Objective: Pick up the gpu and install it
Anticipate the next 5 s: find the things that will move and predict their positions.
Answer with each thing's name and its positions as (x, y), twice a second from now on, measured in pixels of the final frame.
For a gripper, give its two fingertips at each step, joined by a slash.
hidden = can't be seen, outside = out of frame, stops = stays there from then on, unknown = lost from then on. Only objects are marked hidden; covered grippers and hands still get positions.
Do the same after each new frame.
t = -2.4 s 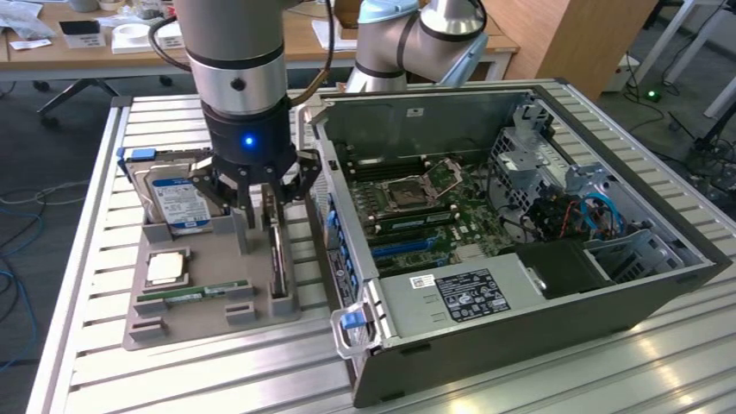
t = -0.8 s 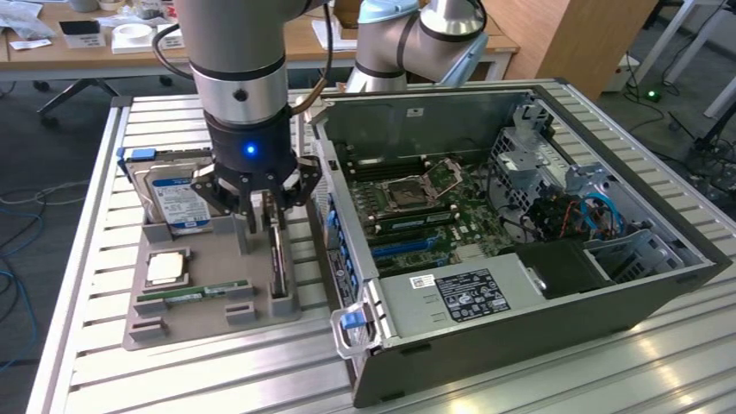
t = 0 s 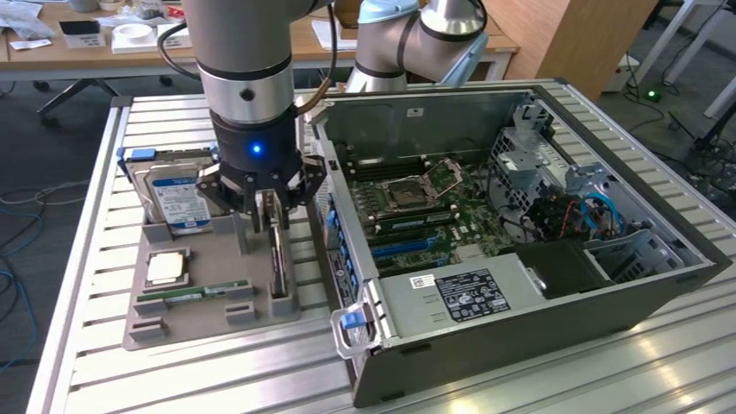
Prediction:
gripper: (285, 225)/(258, 228) (285, 226)/(259, 228) (285, 227)/(259, 230) (285, 227)/(259, 230) (285, 227)/(259, 230) (285, 228)/(259, 231) (285, 230)/(259, 233) (285, 234)/(260, 237) (286, 237)/(260, 240) stops

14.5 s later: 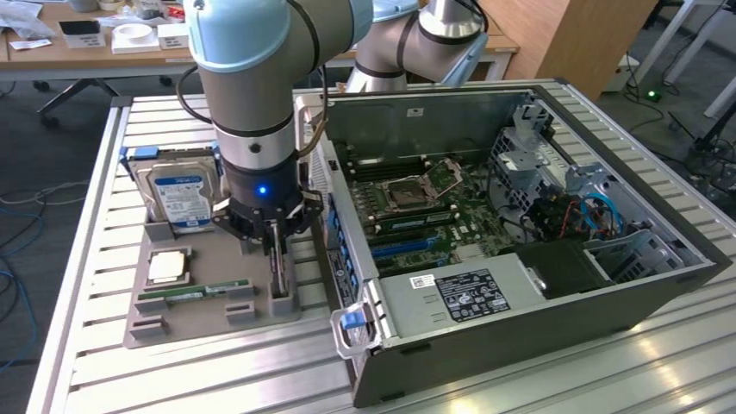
graphics card: (276, 240) (276, 238) (276, 235) (275, 231) (274, 226) (273, 223) (273, 220) (273, 217) (272, 214) (271, 208) (271, 202)
gripper: (282, 250)/(269, 251) (281, 248)/(269, 250) (281, 244)/(268, 246) (281, 239)/(267, 241) (280, 235)/(267, 236) (280, 232)/(267, 233) (280, 231)/(266, 232) (279, 227)/(266, 229) (279, 222)/(265, 223) (278, 216)/(264, 217) (278, 210)/(264, 211)

